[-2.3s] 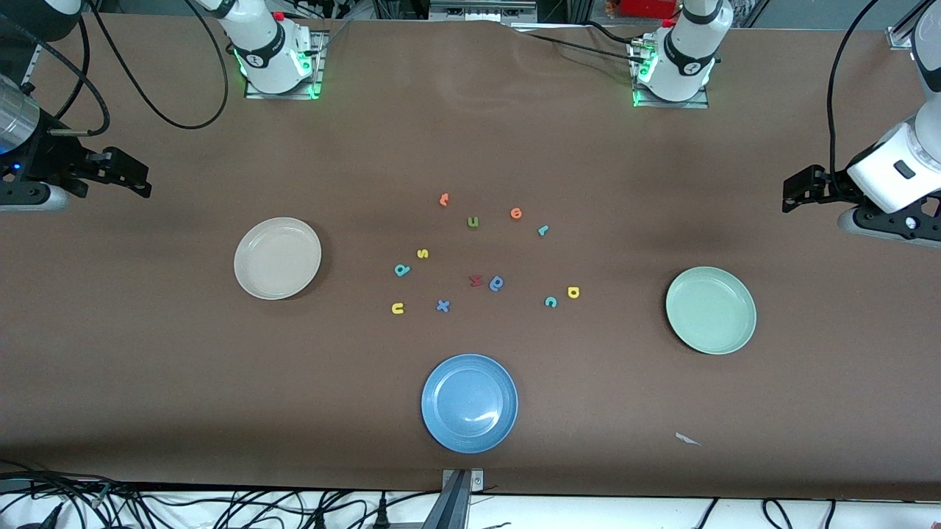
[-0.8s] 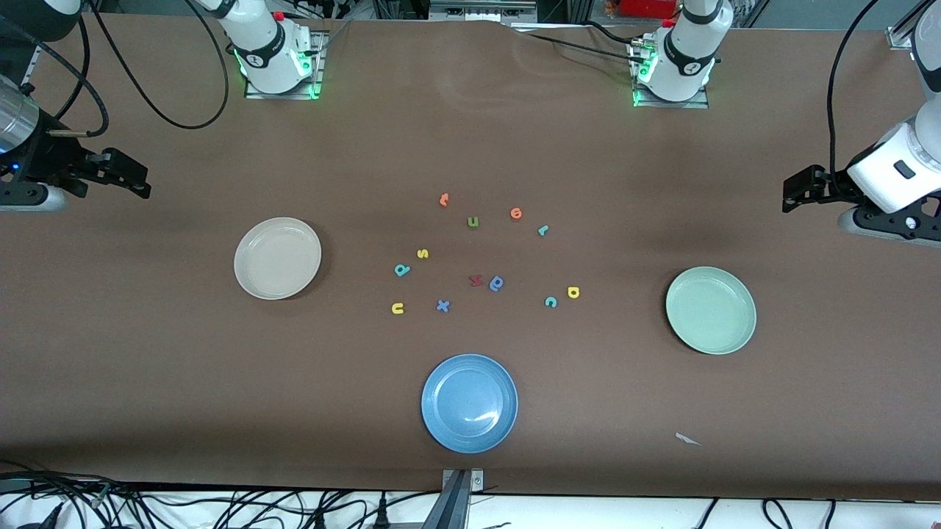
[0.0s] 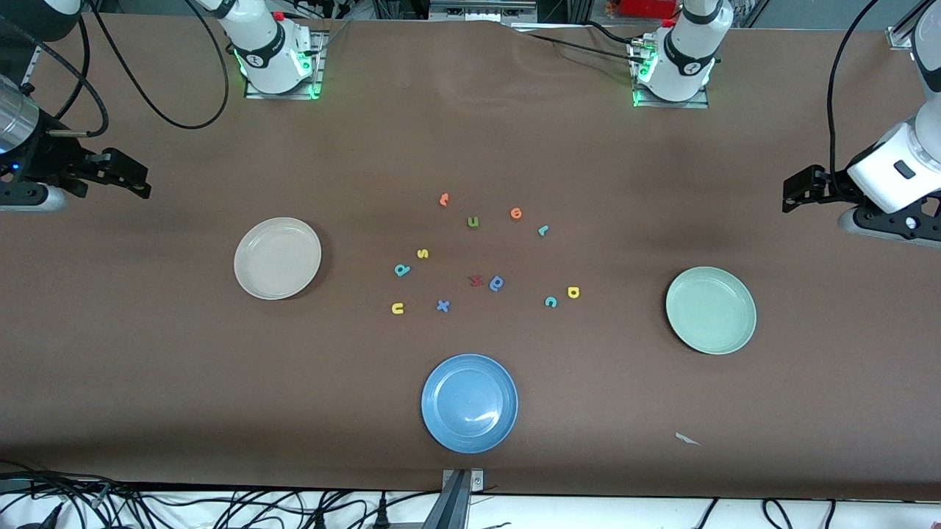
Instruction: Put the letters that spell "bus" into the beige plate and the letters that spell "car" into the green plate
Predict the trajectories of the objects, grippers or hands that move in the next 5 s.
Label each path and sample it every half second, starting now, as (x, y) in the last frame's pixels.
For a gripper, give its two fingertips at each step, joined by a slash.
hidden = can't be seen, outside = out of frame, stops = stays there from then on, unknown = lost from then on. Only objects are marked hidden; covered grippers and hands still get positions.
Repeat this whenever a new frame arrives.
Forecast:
robot's left gripper: (785, 207)/(845, 217) (786, 207)/(845, 217) (786, 207)/(845, 217) (786, 207)/(845, 217) (786, 207)/(845, 217) (786, 207)/(845, 217) (787, 207)/(846, 217) (785, 207)/(844, 217) (703, 244)/(755, 254) (589, 286)/(633, 289) (564, 298)/(604, 299)
robot's right gripper: (90, 193)/(147, 194) (90, 193)/(147, 194) (90, 193)/(147, 194) (90, 193)/(147, 194) (90, 193)/(147, 194) (90, 193)/(147, 194) (90, 193)/(147, 194) (99, 196)/(156, 196) (177, 219)/(229, 225) (285, 261)/(330, 271) (339, 297)/(379, 305)

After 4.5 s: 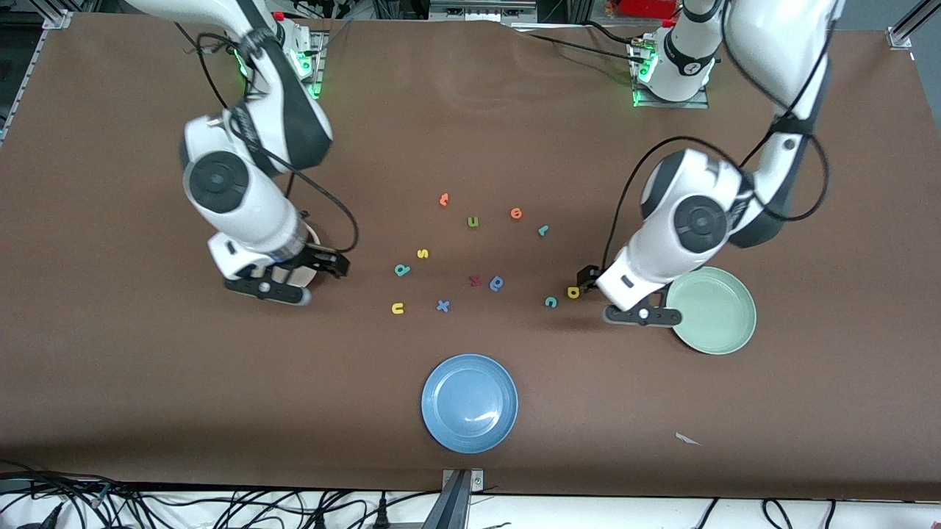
robot's left gripper: (586, 288)/(630, 291) (563, 298)/(603, 299) (551, 290)/(588, 292) (555, 287)/(590, 290) (558, 287)/(585, 289) (562, 289)/(581, 290) (566, 290)/(579, 291) (567, 290)/(578, 291) (595, 296)/(607, 297) (678, 293)/(690, 296) (694, 297)/(721, 307)
robot's right gripper: (290, 264)/(335, 273) (341, 298)/(380, 306) (377, 307)/(398, 310) (387, 310)/(407, 313) (387, 311)/(405, 313) (392, 312)/(402, 312) (337, 309)/(349, 309) (270, 277)/(282, 276) (268, 264)/(290, 262) (278, 264)/(315, 275) (344, 255)/(372, 281)

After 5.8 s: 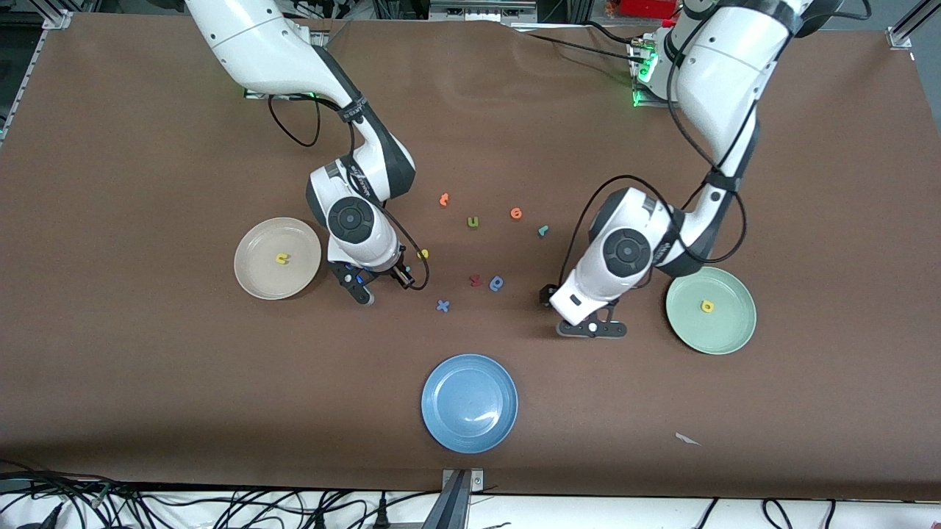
robot's left gripper: (551, 302)/(591, 305) (533, 303)/(568, 304) (535, 302)/(562, 303) (543, 304)/(554, 304) (573, 307)/(584, 308) (667, 308)/(679, 311) (678, 305)/(694, 309) (635, 297)/(675, 305) (556, 255)/(593, 265) (526, 225)/(562, 235) (530, 224)/(561, 232)
robot's right gripper: (390, 263)/(404, 279) (394, 266)/(407, 281) (394, 264)/(407, 279) (398, 267)/(406, 277) (382, 270)/(390, 277) (302, 259)/(312, 266) (283, 242)/(294, 248) (280, 239)/(310, 255) (350, 235)/(378, 259) (393, 240)/(426, 254) (407, 247)/(426, 251)

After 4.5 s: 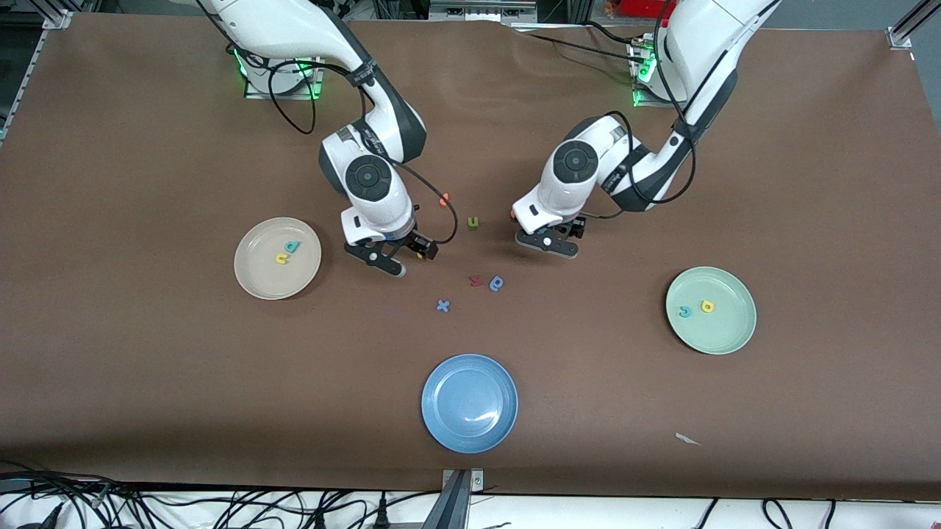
yellow letter s: (422, 253) (422, 253) (422, 253) (421, 253) (396, 256) (319, 257) (269, 254) hidden hidden hidden (263, 251)
robot's left gripper: (527, 226)/(563, 235) (530, 224)/(562, 232) (527, 223)/(552, 229) (530, 224)/(547, 228) (534, 227)/(544, 229) (538, 229)/(542, 230) (561, 248)/(565, 248) (648, 282)/(653, 283) (712, 295)/(718, 297) (716, 290)/(753, 296) (749, 279)/(793, 286)
robot's right gripper: (392, 239)/(424, 255) (406, 247)/(425, 251) (412, 250)/(432, 253) (417, 252)/(428, 254) (394, 252)/(405, 254) (306, 254)/(317, 255) (257, 249)/(269, 249) (246, 246)/(274, 248) (231, 252)/(273, 254) (200, 243)/(250, 244) (102, 225)/(152, 230)

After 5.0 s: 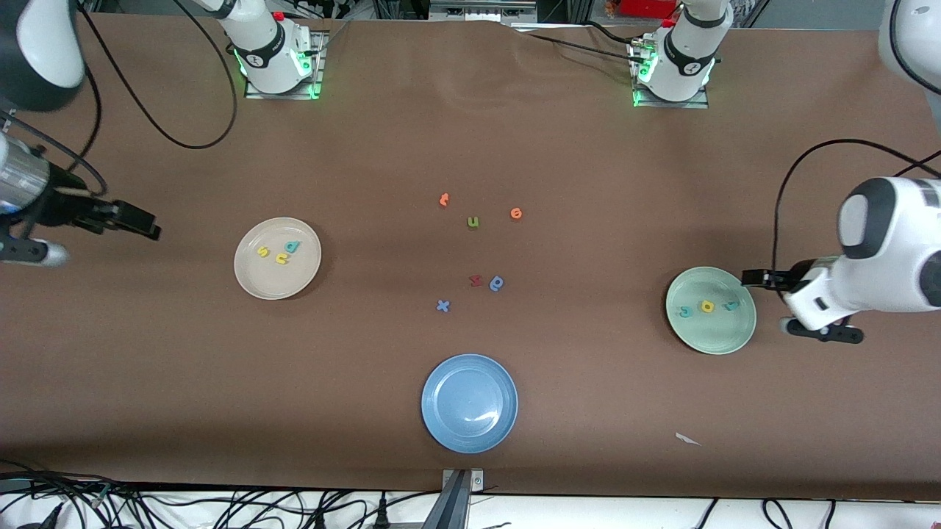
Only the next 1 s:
robot's left gripper: (744, 281)/(788, 287) (784, 248)/(839, 258) (813, 216)/(872, 226)
robot's right gripper: (108, 229)/(159, 235) (105, 188)/(159, 190) (100, 190)/(154, 191)

